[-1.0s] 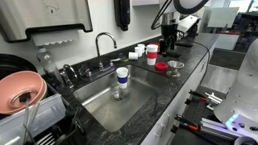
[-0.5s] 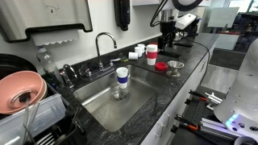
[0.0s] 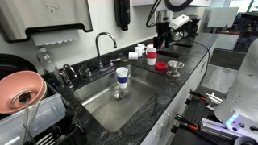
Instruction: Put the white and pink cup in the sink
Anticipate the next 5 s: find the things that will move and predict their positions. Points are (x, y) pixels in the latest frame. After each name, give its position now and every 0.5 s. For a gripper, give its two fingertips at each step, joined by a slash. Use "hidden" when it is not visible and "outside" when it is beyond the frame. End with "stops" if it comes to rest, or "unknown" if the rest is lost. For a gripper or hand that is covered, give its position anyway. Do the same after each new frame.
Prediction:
gripper: (166, 47)/(159, 53) (166, 47)/(158, 53) (155, 39)/(145, 42) (149, 37)/(139, 40) (151, 36)/(141, 39) (154, 42)/(144, 45) (155, 49)/(145, 52) (152, 51)/(148, 53) (148, 50)/(147, 50) (145, 49)/(144, 49) (145, 52)/(144, 52)

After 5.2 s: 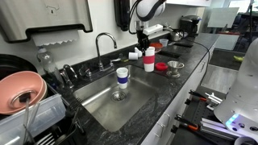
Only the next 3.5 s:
white cup with pink band: (149, 60) (148, 63) (148, 66) (146, 74) (143, 83) (141, 85) (141, 86) (139, 86)
gripper: (145, 54)/(144, 55) (144, 58)/(143, 59) (144, 60)/(143, 60) (142, 71)/(141, 72) (139, 79)/(138, 79) (137, 81)/(136, 81) (138, 78)/(134, 81) (138, 73)/(131, 78)

